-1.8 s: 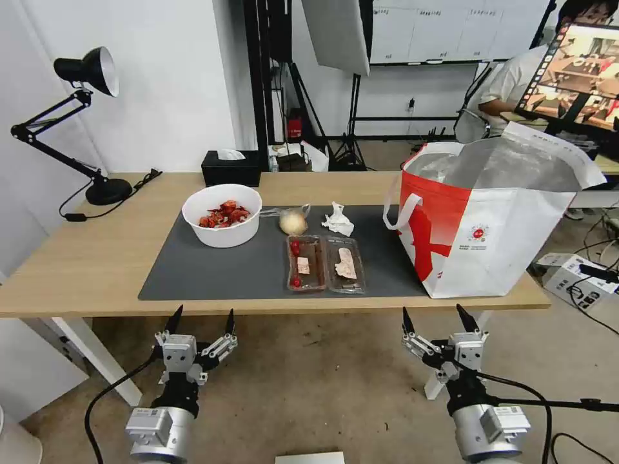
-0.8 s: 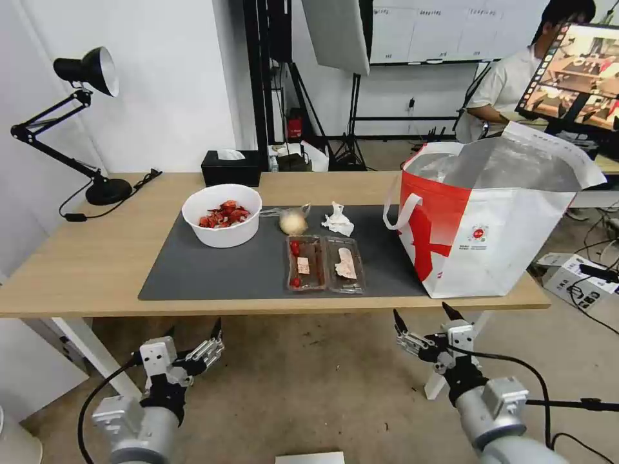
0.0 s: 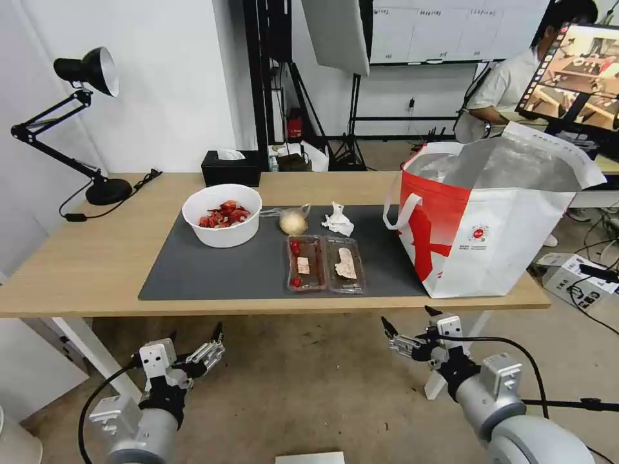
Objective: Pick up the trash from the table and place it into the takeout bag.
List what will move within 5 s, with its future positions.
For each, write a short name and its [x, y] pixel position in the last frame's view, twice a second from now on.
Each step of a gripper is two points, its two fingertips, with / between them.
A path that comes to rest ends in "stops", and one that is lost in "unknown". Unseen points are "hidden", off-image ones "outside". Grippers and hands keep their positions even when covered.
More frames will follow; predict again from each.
robot's left gripper: [174, 335]/[221, 324] [174, 332]/[221, 322] [170, 333]/[218, 322] [167, 333]/[215, 323] [162, 338]/[209, 327] stops
robot's right gripper: [428, 309]/[384, 320] [422, 296]/[378, 308] [398, 291]/[367, 277] [369, 292]/[356, 260] [346, 297]/[339, 262] [338, 299]/[331, 264] [338, 298]/[331, 263] [336, 296]/[329, 261] [334, 294]/[328, 259] [340, 290]/[332, 256] [349, 275]/[338, 244]

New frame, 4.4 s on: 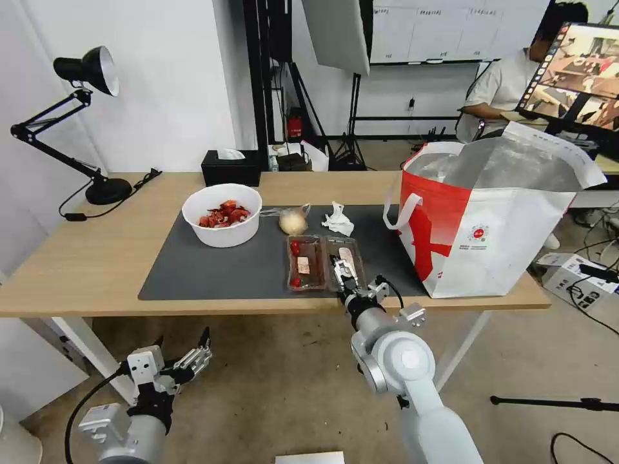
clear plastic clamshell container: [325, 263] [322, 260] [319, 258] [316, 255] [309, 260] stops
robot's left gripper: [161, 340]/[208, 329] [160, 339]/[208, 328] [159, 338]/[207, 327] [157, 338]/[205, 327] [149, 341]/[199, 330] [148, 340]/[198, 328] [150, 335]/[199, 323] [152, 332]/[200, 321] [164, 322]/[209, 313] [196, 304]/[232, 298] [211, 296]/[242, 292]
robot's right gripper: [339, 290]/[330, 257] [347, 279]/[336, 247] [354, 265]/[339, 235] [348, 257]/[331, 228] [307, 264]/[289, 236] [310, 253]/[291, 225] [317, 199]/[291, 205] [297, 219]/[291, 222] [298, 235]/[298, 235] [298, 238]/[298, 238] [290, 239]/[289, 239]

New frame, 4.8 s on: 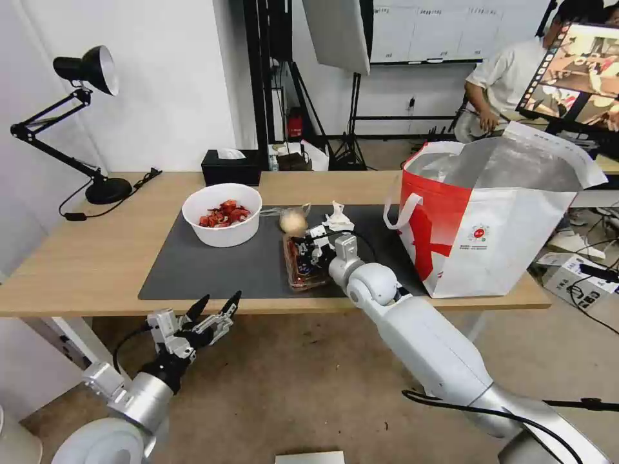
robot's left gripper: [207, 299]/[240, 294] [218, 294]/[248, 290] [236, 283]/[262, 278] [254, 267]/[274, 257] [270, 268]/[289, 258] [277, 269]/[296, 258] [282, 274]/[303, 263] [284, 278]/[306, 265] [286, 278]/[308, 265] [292, 276]/[305, 269] [298, 271]/[299, 271]

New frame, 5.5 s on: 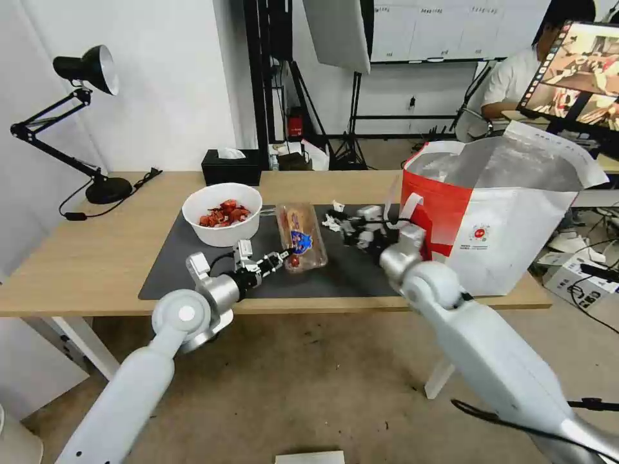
clear plastic clamshell container: [301, 237] [279, 183] [308, 134] [386, 95] [438, 105] [481, 127] hidden hidden hidden hidden hidden
robot's left gripper: [295, 251]/[295, 251] [274, 202]/[274, 202] [291, 158]/[291, 158] [364, 121]/[365, 121] [458, 126]/[458, 126] [464, 146]/[464, 146] [462, 142]/[486, 143] [409, 145]/[454, 146] [308, 189]/[343, 191] [250, 231]/[287, 241] [212, 258]/[253, 266]
robot's right gripper: [327, 213]/[327, 213] [381, 244]/[360, 252] [418, 290]/[376, 303] [417, 300]/[373, 313] [413, 307]/[370, 320] [408, 310]/[366, 323] [408, 309]/[366, 323] [413, 306]/[369, 319] [412, 303]/[368, 315] [408, 302]/[364, 315] [404, 299]/[359, 314]

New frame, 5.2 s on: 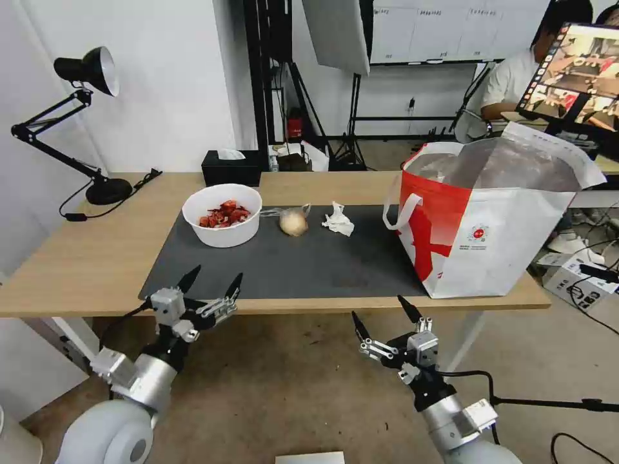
robot's left gripper: [201, 266]/[243, 273] [188, 292]/[234, 298] [190, 309]/[234, 313] [193, 312]/[237, 315] [194, 310]/[237, 313] [199, 305]/[242, 310] [193, 307]/[236, 311] [186, 307]/[230, 310] stops
robot's right gripper: [400, 299]/[355, 314] [395, 301]/[352, 317] [399, 315]/[357, 328] [400, 318]/[357, 330] [396, 317]/[354, 329] [387, 286]/[344, 300] [341, 248]/[301, 260] [362, 221]/[324, 225] [372, 207]/[336, 210] [374, 211]/[339, 214] [363, 213]/[329, 218]

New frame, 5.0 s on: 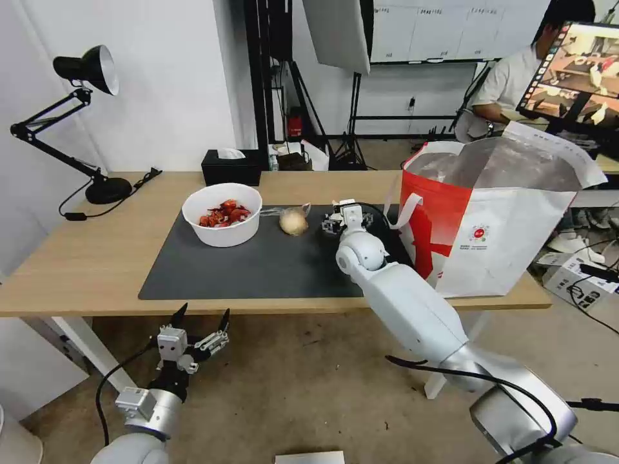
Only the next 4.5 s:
crumpled white tissue: [338, 220] [338, 220] [338, 220] [338, 220] [338, 220] [338, 220] [339, 219] [340, 213] [347, 186] [354, 158]
robot's right gripper: [363, 213]/[329, 218] [357, 213]/[324, 218] [355, 212]/[323, 216] [351, 217]/[320, 219] [355, 218]/[324, 220] [351, 217]/[326, 219] [342, 219]/[336, 219] [336, 214]/[336, 214] [340, 194]/[340, 194] [339, 179]/[339, 179]

